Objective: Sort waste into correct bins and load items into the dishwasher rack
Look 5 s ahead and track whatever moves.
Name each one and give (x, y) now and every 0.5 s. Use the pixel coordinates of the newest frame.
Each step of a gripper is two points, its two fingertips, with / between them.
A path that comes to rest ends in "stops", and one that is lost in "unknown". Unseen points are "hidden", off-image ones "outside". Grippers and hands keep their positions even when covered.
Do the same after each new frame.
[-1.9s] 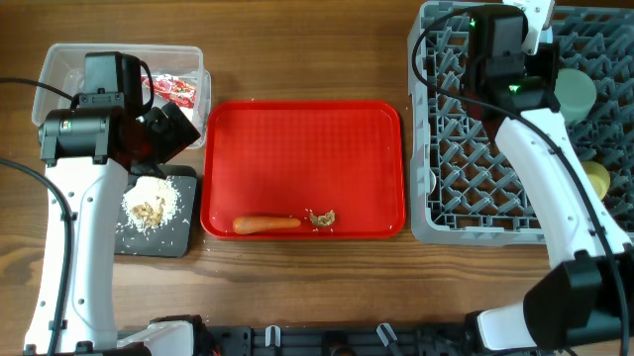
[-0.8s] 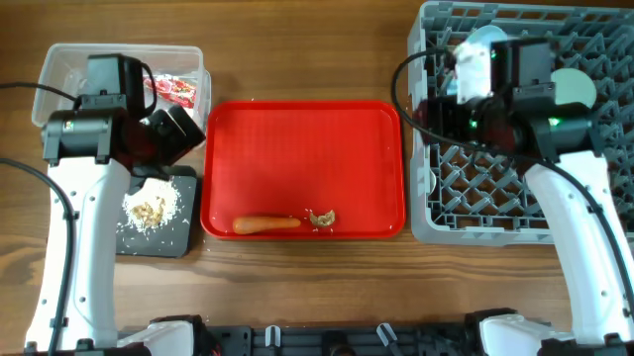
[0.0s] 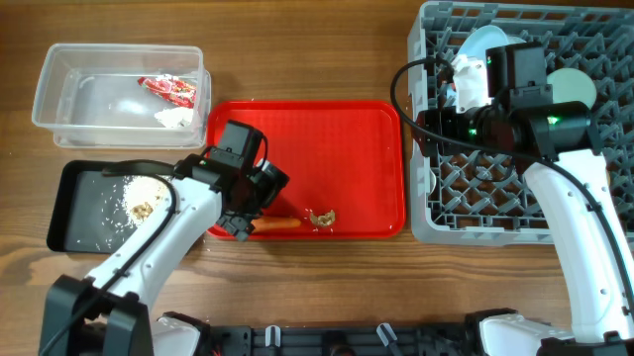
orange carrot: (266, 224) (266, 222) (265, 220) (265, 217) (251, 215) (137, 203) (119, 227) (117, 235) (111, 239) stops
robot's left gripper: (253, 226)/(282, 187) (255, 232)/(282, 194) (249, 227)/(272, 194) (253, 220)/(263, 207) (239, 213)/(247, 204) (123, 204)/(127, 190) (97, 238)/(99, 223) (98, 254)/(108, 214) (173, 162)/(210, 131) (286, 204)/(332, 206) (309, 220)/(335, 225)
robot's right gripper: (414, 131)/(457, 123) (415, 131)/(458, 123) (415, 133)/(458, 125) (415, 133)/(458, 125) (415, 133)/(458, 125) (415, 134)/(458, 126) (415, 134)/(458, 127) (415, 135)/(458, 127) (415, 135)/(458, 127) (427, 133)/(475, 133) (428, 134)/(476, 133)

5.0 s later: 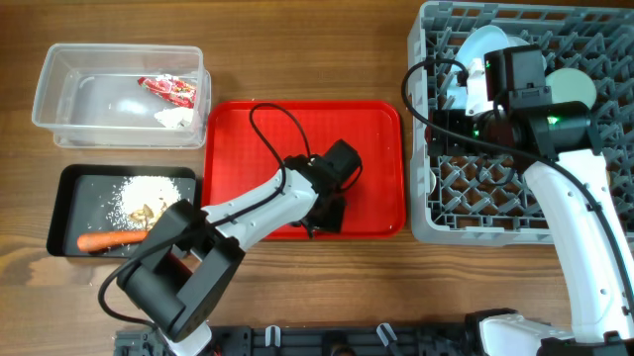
robot's left gripper: (309, 220)/(335, 225) (300, 212)/(306, 212) (146, 168)/(155, 161) (113, 200)/(121, 187) (173, 156)/(205, 135) (202, 200)/(226, 196) (182, 208)/(184, 208) (154, 218)/(210, 209) stops
robot's right gripper: (428, 134)/(476, 133) (428, 135)/(476, 134) (428, 135)/(477, 134) (428, 135)/(477, 134) (412, 121)/(462, 119) (439, 147)/(490, 153) (459, 178)/(517, 177) (456, 179)/(513, 179) (459, 187)/(518, 183) (471, 205)/(535, 198) (456, 175)/(515, 167)

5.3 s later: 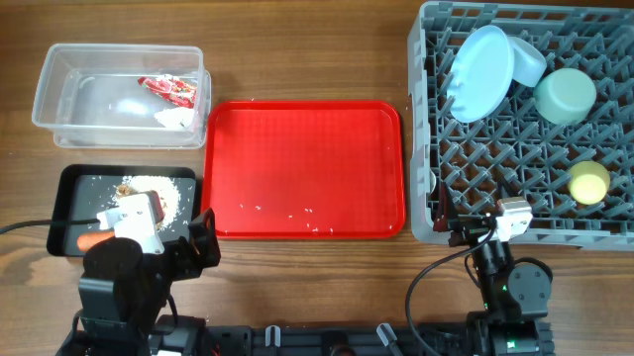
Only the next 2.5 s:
robot's left gripper: (154, 220)/(210, 211) (154, 220)/(210, 211) (154, 220)/(210, 211) (154, 210)/(205, 199) (170, 188)/(220, 187) (171, 188)/(221, 188)

